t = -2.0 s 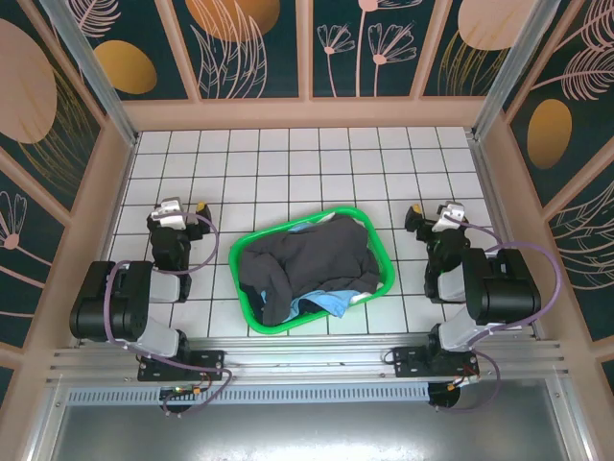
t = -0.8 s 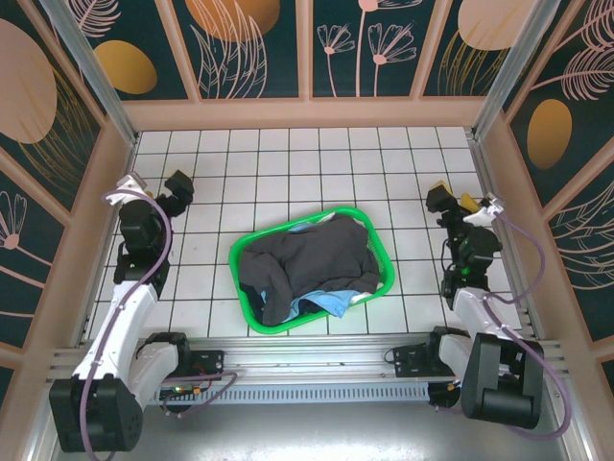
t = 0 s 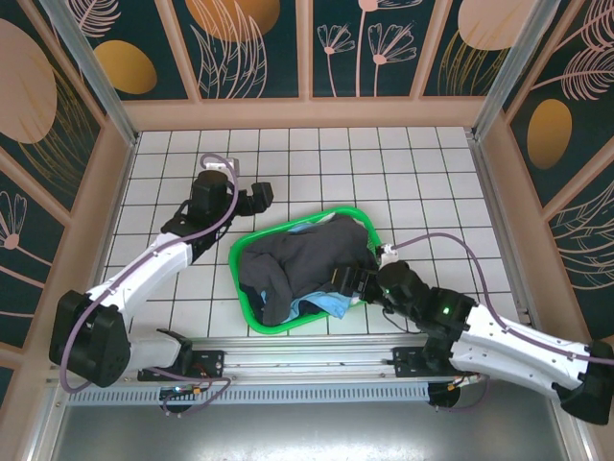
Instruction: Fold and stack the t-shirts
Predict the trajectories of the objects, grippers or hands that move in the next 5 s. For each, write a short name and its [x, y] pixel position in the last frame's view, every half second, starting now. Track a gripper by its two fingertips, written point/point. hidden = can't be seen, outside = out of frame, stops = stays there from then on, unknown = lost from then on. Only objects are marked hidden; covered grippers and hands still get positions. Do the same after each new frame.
green plastic basket: [311, 270] [311, 270] [307, 267] [294, 251] [285, 235] [284, 235] [278, 231] [195, 195] [159, 165] [152, 158] [149, 156]
dark grey t-shirt: [307, 262] [307, 262] [303, 260] [291, 246] [284, 233] [283, 232] [277, 229] [190, 187] [153, 160] [147, 154] [145, 152]
robot's left gripper: [235, 190]/[266, 187] [236, 197]/[268, 196] [238, 198]/[270, 197] [233, 185]/[264, 185] [301, 232]/[327, 242] [317, 260]/[334, 266] [309, 262]/[314, 264] [228, 212]/[233, 214] [191, 181]/[194, 182] [182, 165]/[186, 166] [157, 139]/[193, 139]
robot's right gripper: [337, 275]/[364, 280] [349, 275]/[381, 288] [357, 282]/[381, 296] [349, 241]/[359, 248] [356, 180]/[372, 192] [406, 202]/[420, 217] [410, 206]/[423, 222] [424, 208]/[437, 224] [431, 209]/[443, 226] stops

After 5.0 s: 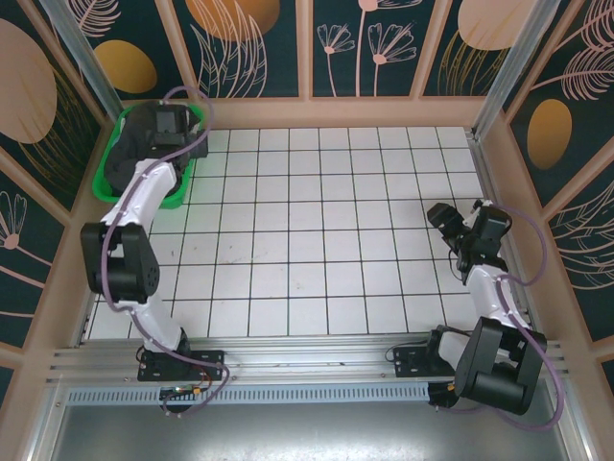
dark grey t-shirt: [145, 152] [148, 152] [148, 137] [165, 105] [281, 131] [312, 181] [313, 181] [313, 181] [313, 181] [309, 182] [328, 186]
robot's left gripper: [157, 140]/[193, 140] [138, 165]/[161, 157] [148, 140]/[149, 139] [113, 20]/[115, 19] [263, 62]/[264, 62] [242, 203]/[268, 192] [254, 218]/[280, 214] [241, 221]/[267, 214] [246, 214]/[250, 213] [230, 169]/[230, 169] [173, 121]/[173, 121]
robot's right gripper: [433, 210]/[447, 226] [425, 207]/[438, 221] [424, 209]/[437, 222] [421, 208]/[433, 220] [389, 207]/[399, 214] [369, 221]/[387, 227] [358, 228]/[379, 232] [334, 211]/[352, 214] [341, 221]/[354, 222] [372, 190]/[373, 190] [455, 142]/[456, 142]

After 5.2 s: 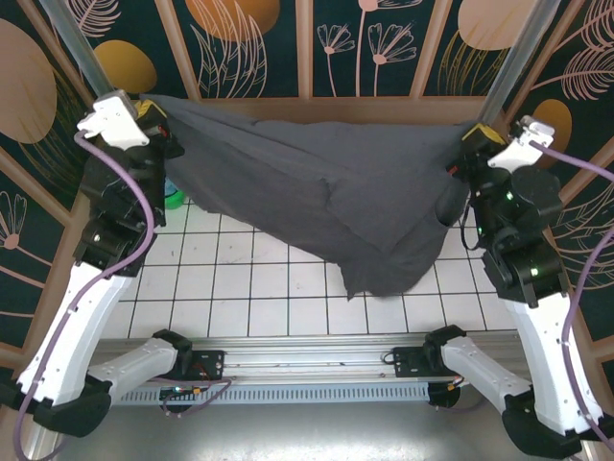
dark grey t-shirt: [336, 187] [315, 182] [309, 180] [358, 181] [363, 185] [353, 192] [348, 195] [338, 193] [307, 172] [303, 149] [308, 222]
robot's left gripper: [146, 103]/[147, 103] [173, 122]/[174, 121] [162, 117]/[162, 117] [188, 129]/[188, 129] [319, 208]/[338, 216] [272, 200]/[306, 204] [297, 148]/[322, 151] [295, 177]/[296, 177] [246, 143]/[248, 143] [213, 112]/[215, 112] [211, 219]/[235, 212]
robot's right gripper: [476, 127]/[477, 127] [455, 141]/[455, 141] [455, 137]/[455, 137] [460, 88]/[460, 88] [310, 80]/[311, 80] [321, 169]/[347, 170] [336, 263]/[357, 265] [357, 269]/[365, 269] [399, 180]/[399, 181] [426, 137]/[426, 137] [401, 230]/[424, 240]

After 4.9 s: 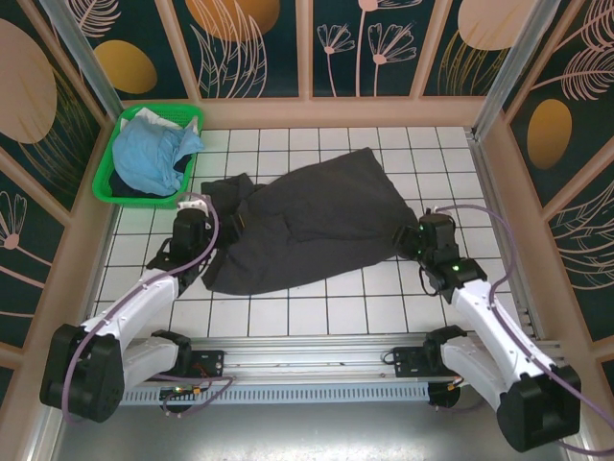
dark grey t-shirt: [308, 222] [309, 222] [309, 222] [309, 222] [309, 222] [309, 222] [309, 222] [305, 216] [296, 198] [307, 175] [303, 144]
robot's left gripper: [209, 224]/[235, 218] [231, 214]/[250, 210] [235, 204]/[236, 204] [231, 216]/[238, 215] [225, 199]/[232, 198] [234, 203]/[238, 203] [233, 208]/[239, 208] [235, 204]/[235, 204] [189, 129]/[189, 128] [152, 63]/[153, 63] outside
robot's right gripper: [402, 233]/[423, 241] [416, 235]/[439, 249] [426, 239]/[436, 247] [423, 241]/[430, 247] [430, 235]/[430, 235] [430, 235]/[430, 236] [430, 237]/[430, 237] [430, 237]/[430, 237] [449, 176]/[449, 176] [476, 132]/[476, 132] [510, 51]/[510, 51]

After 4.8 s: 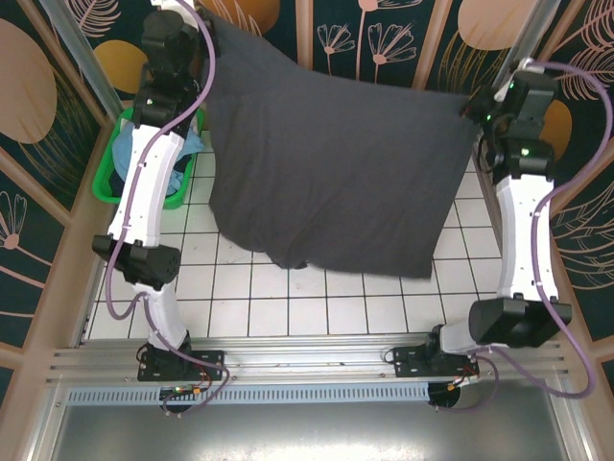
dark grey t-shirt: [329, 163] [263, 115] [315, 223] [315, 223] [317, 224] [321, 232] [322, 232] [322, 232] [327, 226] [326, 226] [322, 222]
robot's left gripper: [187, 9]/[187, 9] [119, 55]/[119, 55] [193, 230]/[209, 224] [213, 203]/[233, 193] [227, 188]/[241, 182] [223, 198]/[232, 193] [232, 163]/[245, 158] [266, 156]/[276, 153] [246, 157]/[256, 153] [244, 158]/[256, 152] [245, 143]/[255, 138]
robot's right gripper: [482, 94]/[483, 94] [491, 125]/[491, 125] [437, 233]/[446, 242] [379, 190]/[392, 195] [368, 216]/[380, 223] [388, 234]/[401, 243] [409, 174]/[412, 176] [409, 178]/[410, 179] [419, 161]/[421, 162] [397, 167]/[406, 172] [391, 210]/[401, 216]

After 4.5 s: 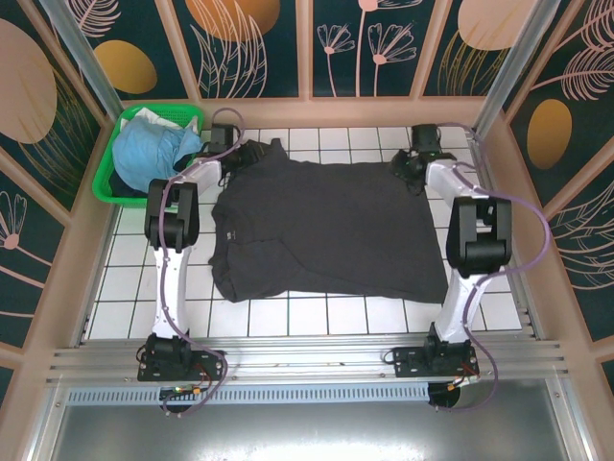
dark grey t-shirt: [326, 226] [322, 222] [318, 219] [321, 216] [327, 212] [319, 208] [310, 202] [310, 201] [324, 201] stops
robot's left gripper: [244, 158]/[257, 152] [245, 143]/[255, 138] [234, 140]/[250, 131] [236, 156]/[257, 149] [241, 179]/[262, 173] [233, 172]/[254, 165] [229, 164]/[250, 157] [234, 159]/[254, 151] [240, 157]/[260, 149] [237, 159]/[262, 151] [259, 216]/[284, 220]
robot's right gripper: [395, 168]/[405, 173] [391, 210]/[401, 216] [379, 221]/[390, 226] [381, 222]/[393, 228] [395, 175]/[407, 182] [403, 153]/[413, 156] [429, 165]/[438, 169] [393, 165]/[404, 168] [424, 171]/[435, 176] [361, 181]/[379, 183] [380, 213]/[397, 219]

